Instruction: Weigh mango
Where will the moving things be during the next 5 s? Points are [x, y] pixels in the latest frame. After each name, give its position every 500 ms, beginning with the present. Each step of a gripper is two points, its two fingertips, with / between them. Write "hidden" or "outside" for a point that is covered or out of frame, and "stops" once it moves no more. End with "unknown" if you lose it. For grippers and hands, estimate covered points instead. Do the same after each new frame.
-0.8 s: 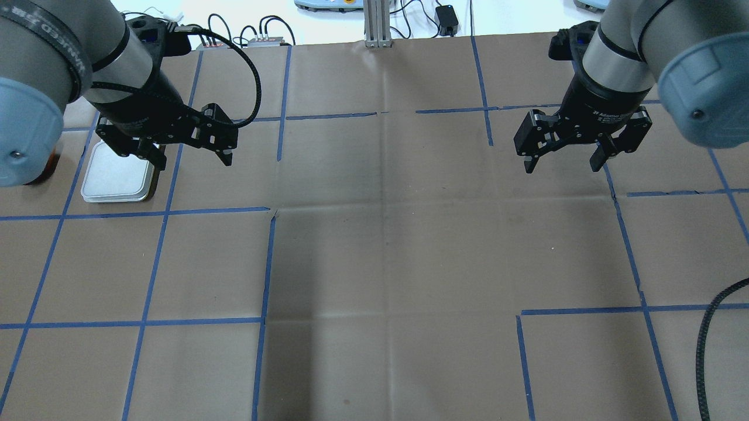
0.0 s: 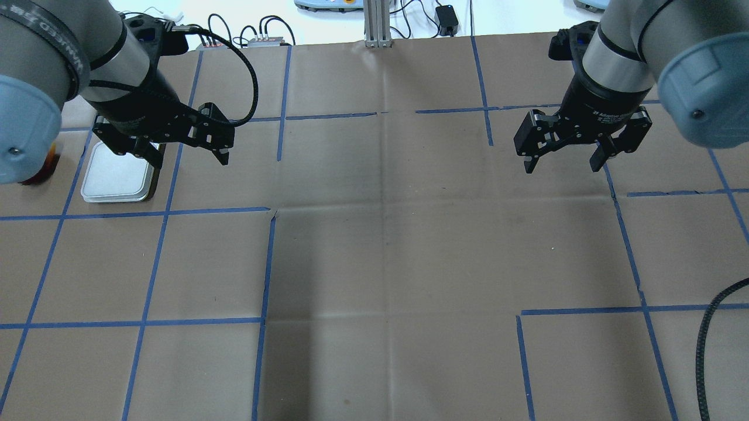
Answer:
red-yellow mango: [35, 161] [35, 161] [35, 161] [35, 161] [35, 161] [35, 161] [35, 161] [32, 161] [18, 153] [28, 151] [58, 151]
robot's left gripper: [163, 163]/[223, 159] [82, 144]/[137, 137] outside/[35, 126] outside outside outside/[25, 148] [16, 156]/[45, 160] [19, 157]/[47, 160] [16, 152]/[37, 155] [10, 149]/[34, 150] [74, 147]/[100, 144]

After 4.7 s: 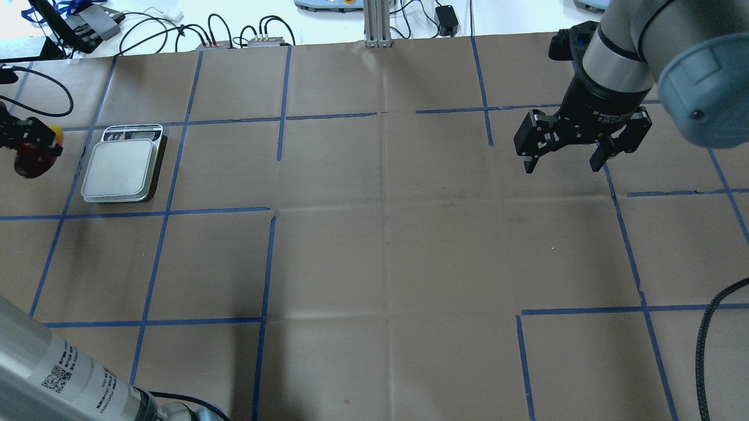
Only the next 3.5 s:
red-yellow mango: [39, 152] [71, 151] [104, 149] [119, 148] stops
robot's left gripper: [31, 151]/[55, 150] [95, 146]/[120, 143] [107, 147]/[132, 143] [76, 125]/[115, 120] [87, 106]/[133, 96] [179, 108]/[231, 95] [201, 152]/[258, 139] [197, 166]/[254, 155]

